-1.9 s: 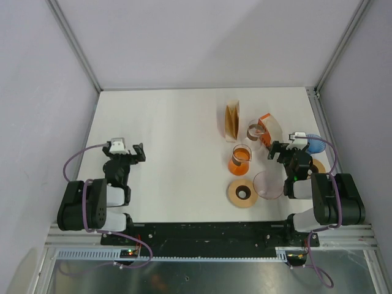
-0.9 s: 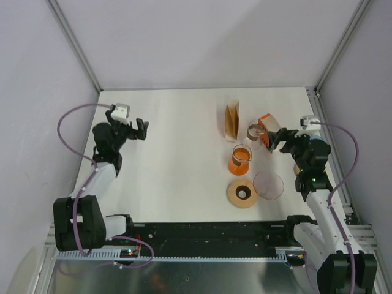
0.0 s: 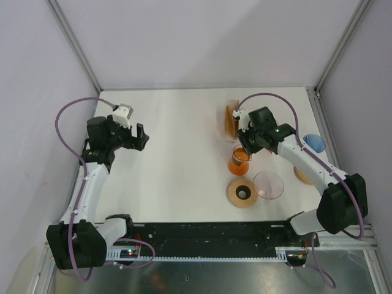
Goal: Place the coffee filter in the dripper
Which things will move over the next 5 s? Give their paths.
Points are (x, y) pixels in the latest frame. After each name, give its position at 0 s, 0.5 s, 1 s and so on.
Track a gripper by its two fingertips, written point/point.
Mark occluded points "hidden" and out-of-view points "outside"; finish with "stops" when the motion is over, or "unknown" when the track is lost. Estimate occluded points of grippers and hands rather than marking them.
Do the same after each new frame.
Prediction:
orange glass carafe: (239, 160) (232, 162) (215, 159) (199, 158) (191, 159) (190, 159) (186, 160) stops
wooden ring holder: (243, 193) (243, 193) (243, 193) (243, 193) (243, 193) (243, 193) (243, 193) (243, 193) (239, 193) (229, 191) (206, 170)
robot's left gripper: (130, 131)/(148, 137) (129, 131)/(148, 137) (129, 132)/(147, 137) (150, 134)/(165, 142) (165, 133)/(179, 141) (168, 136)/(180, 144) (177, 147)/(183, 151) (183, 143)/(185, 145) (179, 135)/(188, 143) (170, 127)/(183, 137) (182, 150)/(191, 158)
robot's right gripper: (244, 150)/(250, 146) (241, 149)/(241, 149) (224, 149)/(224, 149) (208, 148)/(208, 148) (192, 149)/(196, 148) (209, 169)/(221, 164) (220, 200)/(239, 189) (226, 203)/(243, 195) (228, 202)/(236, 197) (216, 200)/(223, 193) (197, 185)/(203, 176)

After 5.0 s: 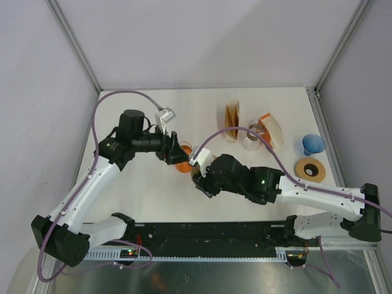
wooden ring holder: (206, 170) (197, 163) hidden (181, 150) (181, 150) (179, 148) (180, 148) (181, 147) (181, 145) (180, 143) (178, 142)
robot's left gripper: (182, 150)/(191, 158) (183, 160)/(189, 165) (185, 161)/(185, 161) (171, 150)/(171, 150) (171, 151)/(171, 151) (168, 147)/(168, 147) (170, 148)/(170, 148) (171, 146)/(171, 146) (171, 143)/(171, 143) (170, 142)/(170, 142) (168, 144)/(169, 142)
robot's right gripper: (197, 185)/(202, 176) (187, 180)/(192, 170) (186, 175)/(191, 166) (201, 140)/(215, 131) (191, 141)/(195, 140) (190, 139)/(190, 139) (191, 141)/(191, 141) (192, 137)/(192, 137) (190, 138)/(191, 138) (188, 138)/(197, 139) (185, 143)/(193, 144)

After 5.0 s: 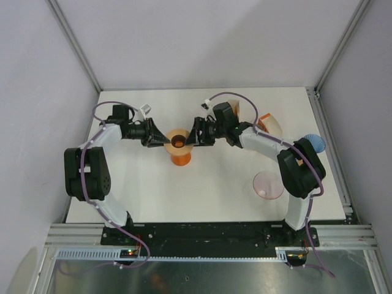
orange glass carafe: (180, 151) (179, 149) (175, 148) (175, 148) (175, 148) (175, 148) (175, 148) (177, 149) (182, 157) (185, 164) (186, 167)
wooden ring holder: (178, 142) (177, 140) (173, 138) (173, 138) (173, 138) (173, 138) (173, 138) (176, 140) (181, 149) (184, 156) (185, 158)
robot's left gripper: (168, 144)/(169, 142) (162, 143)/(168, 139) (153, 138)/(163, 135) (149, 131)/(160, 130) (151, 125)/(163, 128) (140, 118)/(150, 118) (155, 130)/(164, 130) (166, 139)/(175, 140) (174, 148)/(182, 149) (181, 154)/(188, 157) (175, 150)/(183, 152)
robot's right gripper: (185, 143)/(193, 144) (183, 141)/(191, 142) (195, 131)/(205, 131) (244, 141)/(263, 140) (261, 165)/(279, 154) (265, 179)/(278, 164) (266, 181)/(277, 165) (267, 181)/(278, 164) (267, 181)/(278, 164) (268, 182)/(278, 166) (265, 181)/(273, 167)

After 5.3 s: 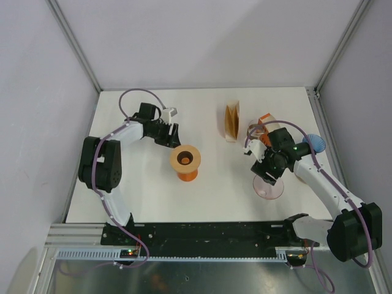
clear pink dripper cone: (268, 185) (266, 186) (258, 184) (246, 180) (234, 176) (218, 157) (198, 142) (184, 143) (184, 146) (184, 149) (183, 150)
robot's left gripper: (172, 144)/(181, 147) (164, 140)/(173, 141) (156, 131)/(166, 133) (151, 130)/(162, 133) (153, 130)/(164, 136) (162, 131)/(173, 139) (162, 125)/(175, 134) (161, 124)/(175, 131) (164, 132)/(175, 137) (168, 139)/(174, 142) (173, 144)/(173, 144)
robot's right gripper: (265, 180)/(272, 168) (267, 178)/(270, 174) (264, 178)/(265, 176) (251, 173)/(251, 173) (242, 171)/(242, 171) (236, 150)/(236, 150) (206, 131)/(206, 131) (196, 138)/(196, 138) (195, 139)/(195, 139) (195, 141)/(195, 141) (192, 143)/(192, 143)

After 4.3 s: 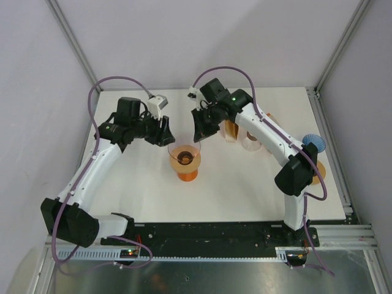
robot's left gripper: (166, 136)/(175, 140) (172, 141)/(175, 143) (173, 143)/(173, 143) (175, 143)/(175, 143) (176, 142)/(176, 142) (177, 142)/(177, 142) (177, 142)/(177, 142) (177, 140)/(177, 140) (174, 143)/(177, 145) (173, 140)/(179, 144) (167, 133)/(178, 139)
robot's right gripper: (196, 141)/(196, 141) (194, 142)/(194, 142) (192, 143)/(192, 143) (192, 147)/(192, 147) (192, 146)/(192, 146) (193, 146)/(193, 146) (192, 146)/(192, 146) (192, 145)/(192, 145) (187, 146)/(189, 146) (183, 146)/(187, 144) (185, 138)/(192, 134)

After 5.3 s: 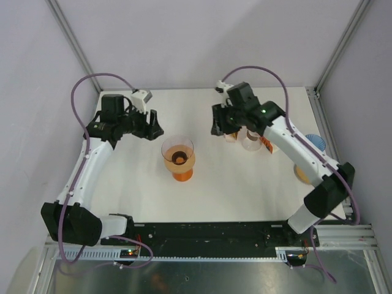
brown paper coffee filter: (229, 121) (229, 121) (229, 121) (229, 121) (229, 121) (229, 121) (229, 121) (229, 121) (228, 118) (226, 117) (225, 108)
robot's left gripper: (151, 127)/(163, 132) (133, 135)/(148, 138) (130, 138)/(145, 141) (129, 139)/(145, 141) (130, 140)/(145, 143) stops
robot's right gripper: (212, 132)/(219, 130) (236, 127)/(257, 123) (232, 105)/(249, 100) (225, 102)/(232, 97) (227, 114)/(232, 108) (227, 113)/(231, 109) (229, 113)/(230, 110) (231, 111)/(231, 111) (229, 106)/(229, 106) (227, 107)/(227, 107) (227, 93)/(227, 93)

